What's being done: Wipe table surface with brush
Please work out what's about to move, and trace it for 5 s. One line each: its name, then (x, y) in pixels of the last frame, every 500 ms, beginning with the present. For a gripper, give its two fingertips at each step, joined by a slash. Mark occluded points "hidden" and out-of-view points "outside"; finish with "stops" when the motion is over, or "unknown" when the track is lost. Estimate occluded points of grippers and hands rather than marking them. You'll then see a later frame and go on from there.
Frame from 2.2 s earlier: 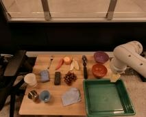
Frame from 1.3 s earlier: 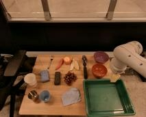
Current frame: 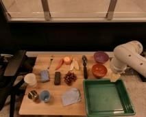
robot's right gripper: (112, 82)/(109, 69) (103, 76)/(102, 64) (94, 72)/(97, 61) (90, 72)/(96, 61) (88, 72)/(93, 62) (84, 70)/(90, 61) (83, 67)/(89, 59) (81, 68)/(88, 61) (81, 68)/(88, 61) (81, 68)/(88, 61) (81, 69)/(88, 64)

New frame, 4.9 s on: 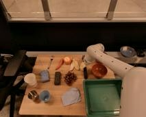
black-handled dish brush: (85, 67) (85, 67) (87, 67) (86, 67) (88, 68) (88, 67) (86, 66) (86, 67) (89, 67) (85, 67) (85, 69)
red bowl: (99, 71) (100, 70) (100, 70) (100, 70) (101, 70) (102, 70) (103, 69) stops
robot's right gripper: (81, 69)/(88, 63) (83, 70)/(87, 67) (86, 69)/(86, 68) (85, 70)/(85, 69) (86, 71)/(86, 70) (90, 70)/(90, 69) (85, 68)/(85, 68) (85, 72)/(86, 71) (89, 71)/(90, 71) (84, 70)/(85, 69) (85, 73)/(86, 72)

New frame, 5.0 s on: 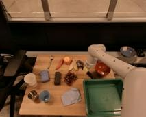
black-handled dish brush: (85, 69) (89, 69) (84, 67) (85, 67) (85, 67) (85, 67) (84, 69) (87, 69) (87, 67) (88, 68) (89, 68)
pale yellow banana peel: (73, 66) (73, 66) (73, 66) (73, 66) (72, 66) (71, 67) stops
robot's right gripper: (85, 73)/(86, 72) (89, 72)/(89, 71) (84, 70)/(85, 70) (84, 74)/(85, 74) (89, 72)/(89, 71) (84, 70)/(85, 70) (83, 74)/(84, 74) (88, 72)/(89, 72) (84, 70)/(84, 70) (85, 74)/(85, 73) (88, 71)/(89, 71)

